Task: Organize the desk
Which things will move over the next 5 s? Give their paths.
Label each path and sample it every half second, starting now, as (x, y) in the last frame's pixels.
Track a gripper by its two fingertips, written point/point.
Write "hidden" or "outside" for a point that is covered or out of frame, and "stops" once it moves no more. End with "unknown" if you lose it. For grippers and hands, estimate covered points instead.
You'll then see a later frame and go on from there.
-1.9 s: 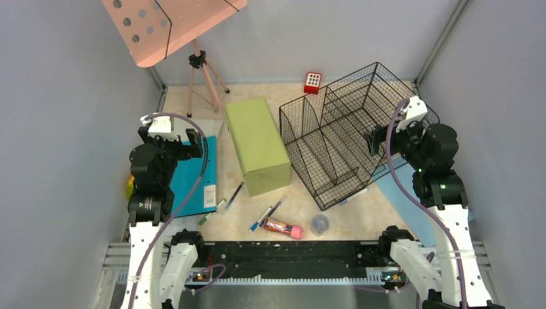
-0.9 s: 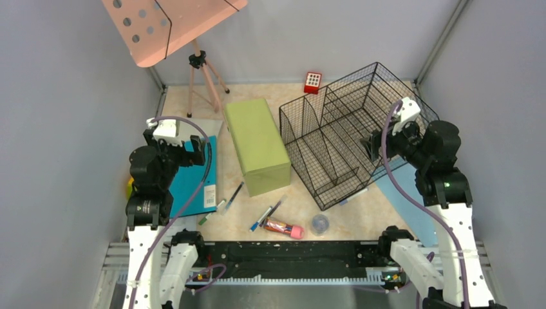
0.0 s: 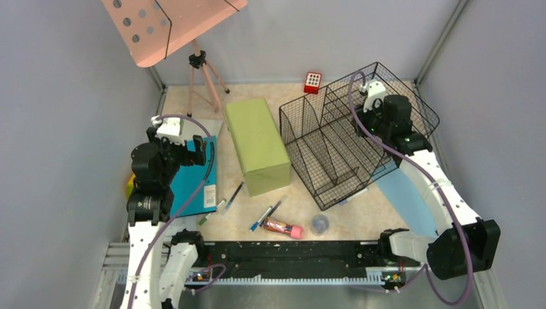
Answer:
black wire desk organizer: (356, 134) (358, 130) (361, 124) (363, 117) stops
robot's left gripper: (177, 136)/(205, 140) (177, 135)/(205, 140) (177, 135)/(205, 140) (178, 136)/(206, 141) (177, 136)/(205, 142) (169, 146)/(197, 147) (150, 162)/(177, 156) (139, 186)/(162, 174) (140, 193)/(162, 181) stops
robot's right gripper: (352, 122)/(359, 119) (354, 114)/(355, 114) (356, 105)/(358, 104) (356, 100)/(357, 100) (351, 95)/(370, 95) (338, 82)/(366, 73) (251, 131)/(265, 107) (213, 172)/(223, 150) (204, 185)/(216, 168) (207, 189)/(220, 172) (219, 189)/(232, 173)

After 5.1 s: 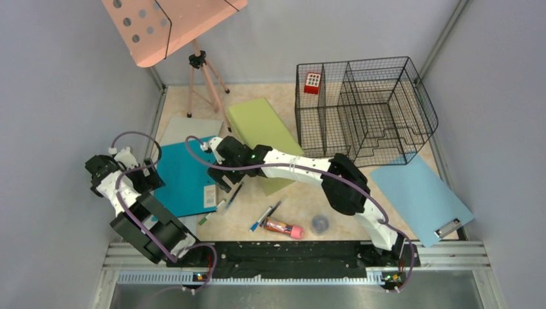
robot's left gripper: (143, 194)/(164, 184) (149, 195)/(169, 185) (152, 195)/(172, 186) (151, 200)/(172, 190) (152, 201)/(172, 191) (155, 199)/(175, 191) (153, 199)/(174, 192) (152, 199)/(173, 193) (154, 198)/(174, 192) stops
robot's right gripper: (223, 186)/(236, 170) (218, 179)/(233, 164) (212, 184)/(228, 173) (206, 186)/(221, 175) (206, 190)/(222, 179) (201, 192)/(215, 183) (201, 191)/(214, 185) (201, 192)/(213, 187) (201, 187)/(212, 181) (201, 182)/(211, 177) (202, 182)/(210, 177)

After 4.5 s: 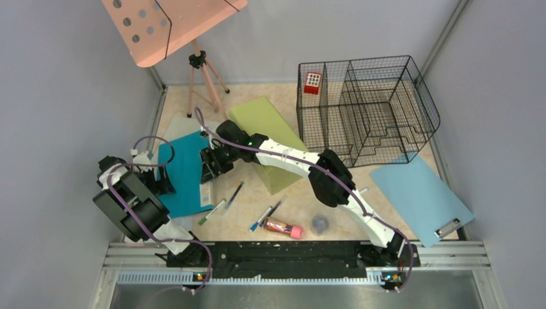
teal folder: (184, 174) (184, 173) (183, 173) (183, 172) (184, 172) (186, 172) (188, 175) (189, 175) (186, 173) (184, 170) (195, 152)
robot's right gripper: (201, 182)/(211, 177) (202, 183)/(210, 177) (202, 184)/(209, 178) (200, 182)/(207, 176) (200, 182)/(207, 176) (202, 181)/(211, 173) (208, 184)/(219, 175) (208, 186)/(224, 176) (204, 194)/(218, 189) (206, 191)/(211, 189) (206, 176)/(208, 175)

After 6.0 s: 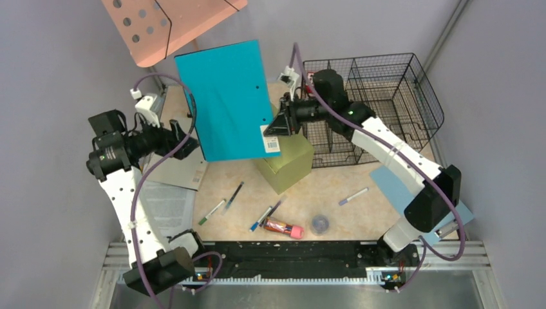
teal folder: (228, 102) (247, 85) (254, 94) (266, 106) (275, 115) (286, 107) (319, 80) (349, 68) (351, 67) (333, 77) (329, 86)
robot's left gripper: (179, 135)/(199, 141) (195, 97)/(209, 99) (234, 94)/(234, 95) (249, 112)/(249, 112) (254, 117)/(254, 117) (255, 116)/(255, 116) (244, 103)/(250, 105) (231, 103)/(244, 105) (229, 106)/(244, 107) (229, 108)/(244, 107) (229, 111)/(244, 110)
robot's right gripper: (264, 133)/(265, 131) (283, 119)/(283, 118) (289, 126)/(289, 124) (305, 114)/(307, 106) (305, 115)/(305, 109) (305, 114)/(305, 112) (341, 85)/(343, 84) (375, 77)/(379, 77) (355, 76)/(360, 75) (334, 86)/(339, 85) (334, 104)/(339, 103)

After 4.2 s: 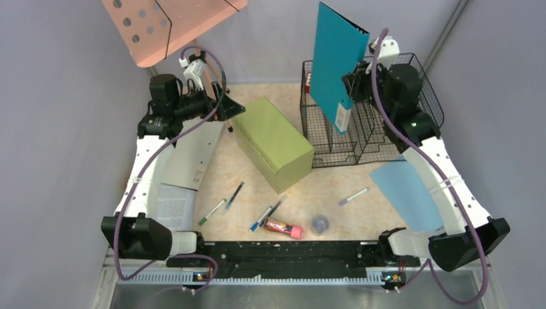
teal folder: (338, 67) (329, 85) (330, 87) (327, 89) (325, 89) (324, 89) (323, 92) stops
robot's left gripper: (229, 108)/(244, 107) (229, 109)/(244, 109) (229, 112)/(244, 112) (228, 114)/(244, 114) (229, 116)/(245, 115) (229, 116)/(245, 115) (229, 116)/(245, 116) (229, 117)/(245, 116) (227, 119)/(244, 119) (219, 123)/(238, 124) (175, 136)/(201, 136)
robot's right gripper: (344, 76)/(349, 75) (334, 94)/(338, 94) (335, 99)/(339, 98) (333, 101)/(337, 100) (329, 105)/(333, 104) (328, 105)/(332, 104) (328, 108)/(332, 107) (325, 112)/(329, 111) (316, 112)/(335, 109) (323, 98)/(351, 92) (318, 72)/(348, 57)

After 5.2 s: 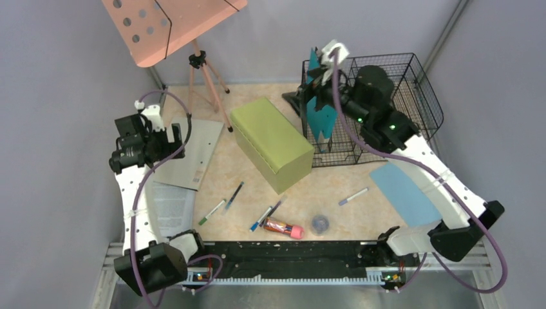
grey folder: (183, 152) (183, 152) (183, 152) (183, 152) (183, 152) (183, 152) (182, 152) (181, 154) (180, 157) (176, 162) (172, 165)
robot's left gripper: (158, 151)/(184, 149) (165, 177)/(187, 189) (178, 175)/(190, 195) (178, 176)/(186, 196) (179, 178)/(183, 190) (186, 182)/(187, 184) (185, 181)/(185, 181) (182, 177)/(182, 177) (180, 183)/(180, 183) (178, 189)/(178, 189) (171, 185)/(171, 185)
robot's right gripper: (283, 94)/(306, 73) (263, 123)/(280, 100) (262, 135)/(277, 114) (262, 136)/(277, 115) (263, 138)/(278, 118) (264, 139)/(278, 119) (263, 140)/(277, 120) (242, 137)/(254, 120) (222, 145)/(236, 137) (209, 148)/(223, 143) (205, 146)/(219, 144)

